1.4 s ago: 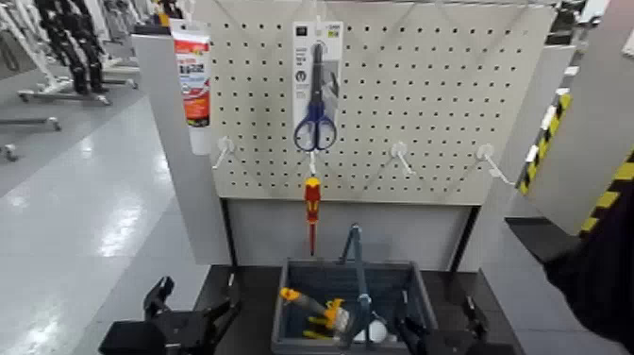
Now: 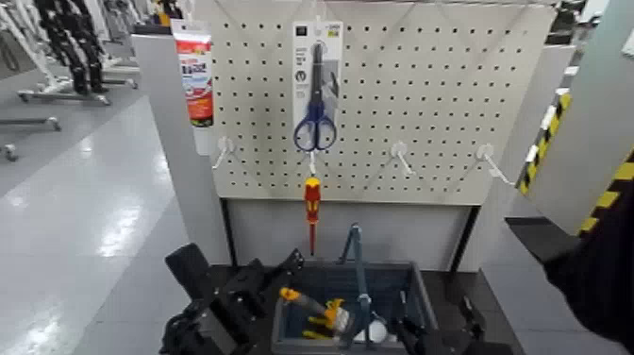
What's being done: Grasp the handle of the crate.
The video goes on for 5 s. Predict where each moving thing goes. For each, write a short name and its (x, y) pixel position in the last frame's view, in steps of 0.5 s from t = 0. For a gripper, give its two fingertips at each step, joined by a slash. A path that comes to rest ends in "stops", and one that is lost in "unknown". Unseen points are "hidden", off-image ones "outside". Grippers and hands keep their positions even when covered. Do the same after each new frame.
gray crate with blue handle: (354, 305) (354, 305) (354, 305) (354, 305) (354, 305) (354, 305) (354, 300) (359, 303) (366, 310) (364, 318) (357, 321)
left gripper: (298, 255)/(285, 277) (321, 251)/(305, 274) (344, 248)/(325, 272) (353, 243)/(340, 271) (362, 240)/(353, 272) (370, 249)/(356, 277) (371, 257)/(358, 282) (375, 264)/(362, 288) (380, 271)/(366, 294) (380, 283)/(366, 303) (377, 291)/(362, 310)

